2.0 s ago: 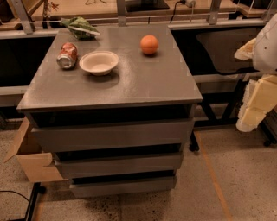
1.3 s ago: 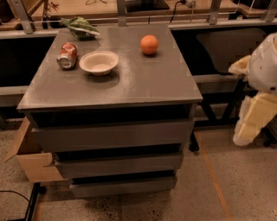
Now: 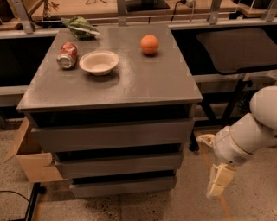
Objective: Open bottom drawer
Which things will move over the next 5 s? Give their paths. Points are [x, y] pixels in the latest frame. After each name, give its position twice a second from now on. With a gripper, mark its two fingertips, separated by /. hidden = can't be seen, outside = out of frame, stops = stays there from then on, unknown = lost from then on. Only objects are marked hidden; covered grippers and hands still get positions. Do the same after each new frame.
white gripper with yellow fingers: [197, 139]/[210, 197] [182, 152]/[196, 205] [168, 164]/[184, 214] [161, 172]/[174, 219] [154, 179]/[167, 219] [148, 186]/[161, 219] [142, 191]/[155, 219] [137, 189]/[148, 219] [136, 186]/[146, 219] [136, 183]/[145, 219] [136, 180]/[144, 219]

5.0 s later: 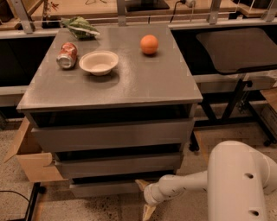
grey bottom drawer: [123, 185] [123, 185] [123, 185] [123, 185] [123, 185] [123, 185] [123, 186] [123, 191] [123, 194] [123, 195] [123, 198]
white gripper with yellow fingers: [136, 180]/[144, 219] [136, 177]/[144, 216] [136, 175]/[142, 211] [136, 173]/[140, 207] [134, 173]/[138, 205] [133, 173]/[137, 204] [133, 177]/[134, 200] [135, 190]/[135, 203] [136, 197]/[135, 207] [136, 200]/[136, 209] [137, 205]/[136, 215]

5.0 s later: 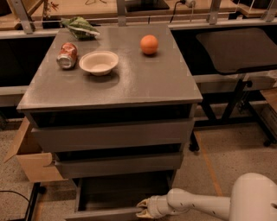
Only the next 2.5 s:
white gripper with yellow fingers: [137, 205]/[136, 215] [138, 210]/[137, 219] [138, 212]/[137, 219] [138, 210]/[138, 219] [139, 206]/[139, 219] [147, 194]/[147, 219]

